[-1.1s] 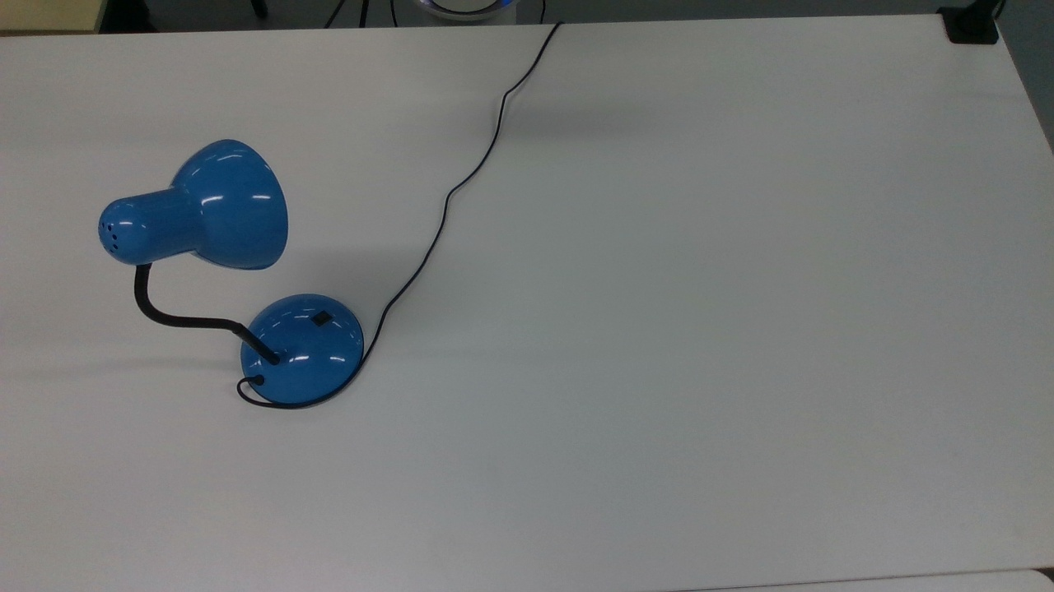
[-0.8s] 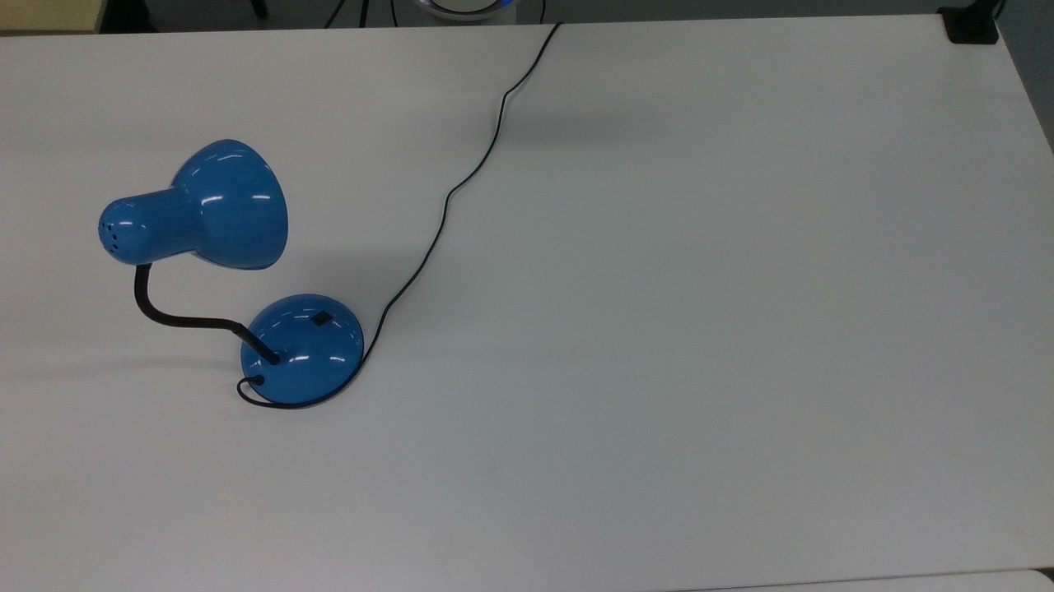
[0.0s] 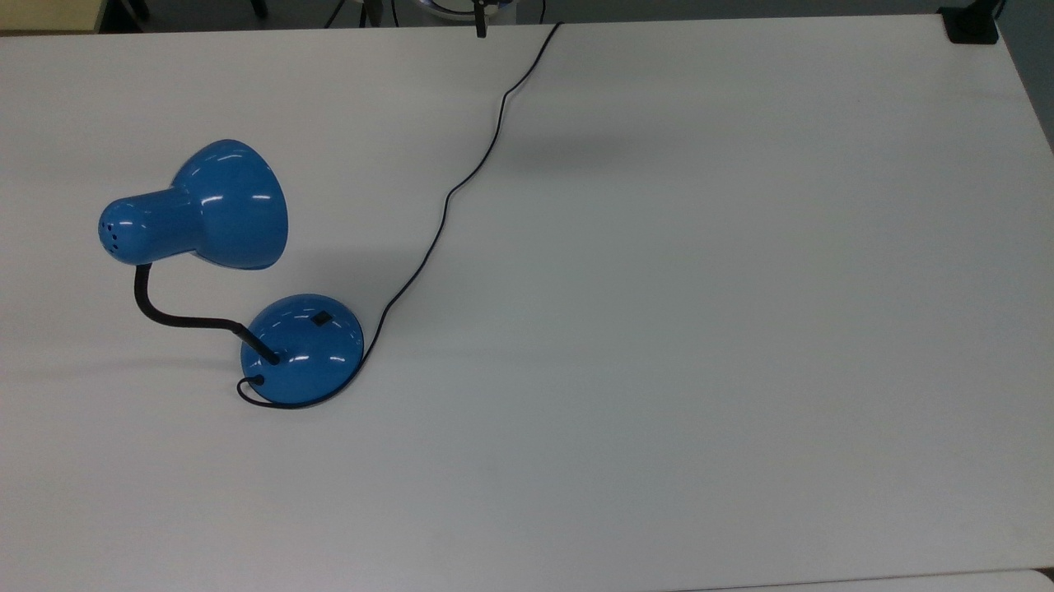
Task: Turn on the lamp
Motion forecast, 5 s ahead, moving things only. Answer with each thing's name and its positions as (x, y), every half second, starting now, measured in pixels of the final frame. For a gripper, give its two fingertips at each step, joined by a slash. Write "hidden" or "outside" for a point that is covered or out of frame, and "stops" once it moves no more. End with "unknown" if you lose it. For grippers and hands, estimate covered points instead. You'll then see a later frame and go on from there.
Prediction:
gripper: (380, 17)/(475, 24) (389, 5)/(480, 23) outside/(472, 13) (422, 37)/(433, 38) (408, 103)/(408, 103) (364, 179)/(364, 179) (345, 241)/(345, 241) (318, 276)/(319, 277) (298, 314)/(298, 314) (306, 324)/(307, 324) (313, 325)/(314, 325)

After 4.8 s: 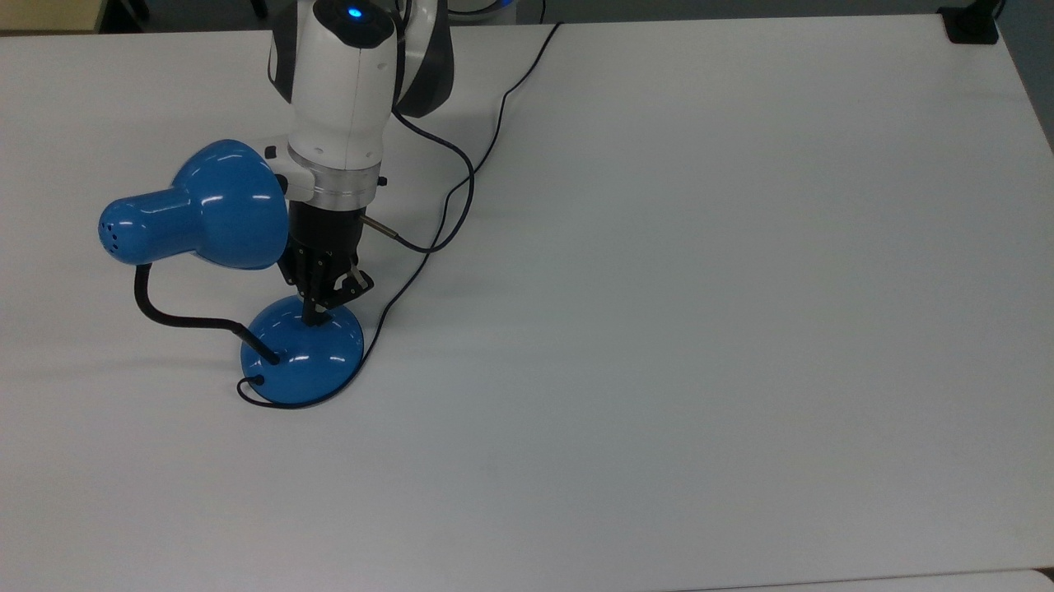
gripper: (312, 325)/(313, 325) (314, 325)/(315, 326) (316, 327)/(316, 327) (316, 327)/(316, 327) (315, 327)/(316, 327) (314, 329)/(315, 330) (310, 329)/(311, 329) (302, 280)/(302, 280) (375, 179)/(375, 179) (396, 71)/(418, 73) (309, 35)/(396, 35)

